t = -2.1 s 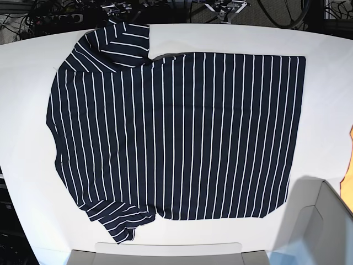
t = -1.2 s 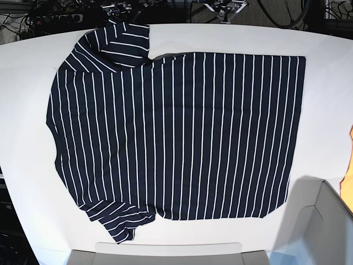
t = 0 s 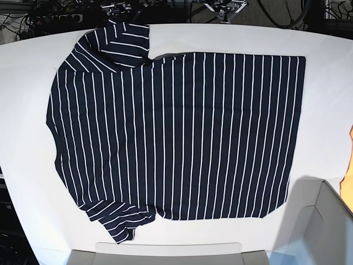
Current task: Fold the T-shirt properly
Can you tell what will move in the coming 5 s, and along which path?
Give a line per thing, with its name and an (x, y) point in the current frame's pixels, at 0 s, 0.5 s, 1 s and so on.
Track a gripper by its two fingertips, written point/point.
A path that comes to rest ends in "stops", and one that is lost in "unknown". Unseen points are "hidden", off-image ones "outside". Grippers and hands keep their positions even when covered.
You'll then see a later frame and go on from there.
left gripper: outside outside outside outside outside (106, 32)/(110, 32) (109, 32)/(115, 30) outside (77, 38)/(82, 37) (85, 43)/(91, 42) (93, 49)/(100, 47)

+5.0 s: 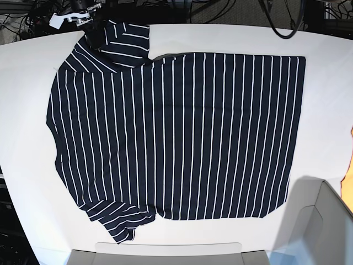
navy white-striped T-shirt: (170, 132) (170, 132) (170, 132) (170, 132) (170, 132) (170, 132) (171, 129) (172, 126) (179, 117) (184, 118) (182, 134)
left gripper: (93, 49)/(100, 47) (93, 49)/(99, 47) (92, 49)/(99, 47) (92, 48)/(98, 47) (92, 48)/(97, 47) (92, 47)/(96, 46) (92, 43)/(95, 42) (92, 39)/(94, 38) (82, 36)/(85, 36) (85, 50)/(88, 49) (81, 81)/(84, 79)
right gripper: outside outside (290, 61)/(299, 60) (296, 70)/(304, 70) (297, 71)/(304, 71) (297, 71)/(305, 71) (300, 64)/(305, 65) (302, 58)/(305, 59) (314, 56)/(317, 57) (325, 65)/(328, 65) (322, 90)/(325, 90)

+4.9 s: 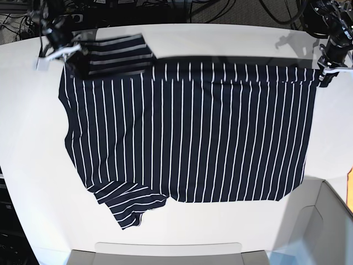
navy white-striped T-shirt: (182, 131) (183, 140) (182, 145) (181, 148) (181, 149) (181, 149) (182, 148) (183, 144) (185, 134) (185, 118) (185, 104)
left gripper: (82, 76)/(84, 75) (79, 99)/(82, 98) (78, 117)/(81, 115) (78, 129)/(81, 128) (77, 138)/(83, 136) (75, 138)/(85, 136) (74, 133)/(83, 131) (75, 122)/(83, 119) (81, 105)/(88, 102) (73, 95)/(80, 92) (64, 86)/(72, 82)
right gripper: (321, 86)/(324, 87) (321, 107)/(325, 107) (316, 126)/(320, 127) (310, 136)/(314, 137) (306, 142)/(312, 143) (304, 143)/(315, 144) (300, 135)/(310, 137) (295, 123)/(304, 126) (290, 104)/(299, 107) (291, 84)/(300, 88) (292, 69)/(300, 72)

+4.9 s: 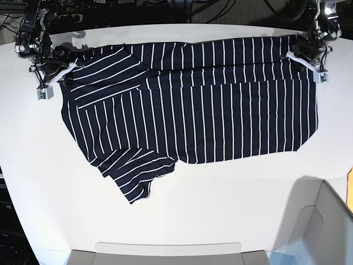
navy white-striped T-shirt: (185, 104) (183, 103) (181, 103) (181, 103) (180, 102) stops
left gripper: (66, 87)/(73, 83) (57, 81)/(65, 77) (47, 116)/(56, 114) (74, 150)/(82, 144) (74, 159)/(82, 152) (74, 168)/(81, 161) (75, 176)/(83, 168) (92, 179)/(98, 171) (110, 174)/(115, 164) (114, 174)/(120, 161) (114, 174)/(120, 161)
right gripper: (292, 69)/(301, 72) (291, 68)/(299, 72) (295, 76)/(303, 81) (295, 77)/(304, 81) (295, 79)/(304, 83) (295, 81)/(304, 85) (295, 83)/(304, 87) (296, 86)/(305, 89) (297, 89)/(307, 93) (317, 161)/(329, 160) (304, 152)/(313, 146)

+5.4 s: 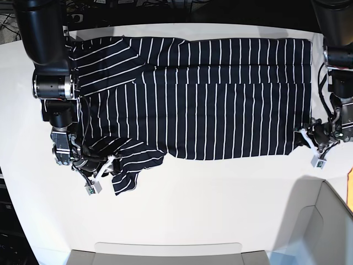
navy white-striped T-shirt: (179, 100) (180, 101) (181, 101) (182, 101) (183, 99) (181, 94) (178, 88) (174, 81) (171, 75) (175, 71) (177, 70)
left gripper: (114, 174)/(120, 161) (115, 173)/(119, 165) (116, 173)/(119, 169) (119, 170)/(121, 167) (118, 166)/(119, 163) (96, 158)/(98, 156) (87, 141)/(89, 139) (82, 121)/(84, 119) (77, 107)/(79, 104) (81, 94)/(83, 91) (82, 91)/(84, 89)
right gripper: (294, 145)/(299, 136) (292, 143)/(296, 137) (290, 142)/(292, 139) (292, 136)/(295, 133) (297, 128)/(299, 126) (305, 118)/(306, 116) (309, 105)/(311, 103) (311, 93)/(314, 91) (313, 84)/(315, 82) (318, 79)/(321, 77) (321, 80)/(323, 78)

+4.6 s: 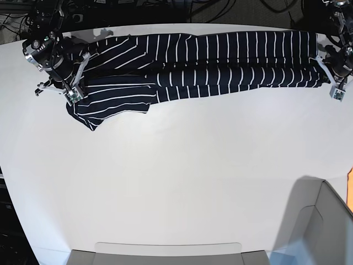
right gripper: (320, 78)/(322, 76) (321, 80)/(323, 78) (319, 70)/(323, 71) (317, 59)/(324, 63) (316, 50)/(324, 57) (316, 51)/(323, 57) (316, 54)/(321, 59) (311, 62)/(314, 65) (308, 83)/(312, 89) (315, 86)/(324, 92) (325, 92)/(338, 102)

